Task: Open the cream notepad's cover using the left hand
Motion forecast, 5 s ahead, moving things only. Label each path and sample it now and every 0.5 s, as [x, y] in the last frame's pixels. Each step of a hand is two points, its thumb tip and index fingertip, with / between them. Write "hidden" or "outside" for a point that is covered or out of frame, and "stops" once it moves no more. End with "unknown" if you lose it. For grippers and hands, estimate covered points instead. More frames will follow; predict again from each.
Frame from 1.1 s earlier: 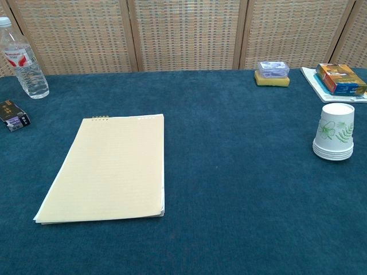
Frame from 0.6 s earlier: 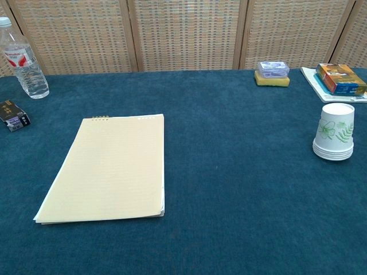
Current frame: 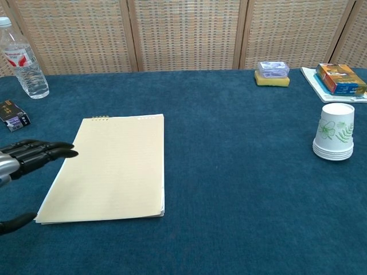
cream spiral notepad: [111, 171] [111, 171] [111, 171] [111, 171] [111, 171] [110, 170] [110, 169] [113, 167] [115, 161] [117, 159] [117, 170]
black and silver robot hand: [36, 215]/[77, 154] [56, 222]/[93, 166] [64, 224]/[98, 169] [71, 223]/[103, 171] [73, 222]/[103, 173] [69, 219]/[100, 168] [66, 217]/[99, 166] [69, 211]/[101, 160] [76, 175]/[105, 124] [85, 153]/[107, 119] [78, 167]/[91, 150]

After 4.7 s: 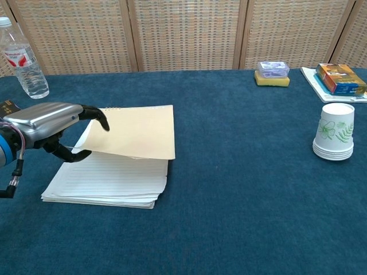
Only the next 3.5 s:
cream spiral notepad: [118, 159] [116, 178] [111, 199] [112, 181] [118, 159] [121, 155] [122, 192] [122, 192]
black and silver robot hand: [90, 152]/[108, 129] [70, 176]/[80, 164] [39, 194]/[50, 184] [54, 124]/[60, 103] [83, 66]/[85, 24] [82, 48]/[81, 1] [10, 25]/[5, 0] outside

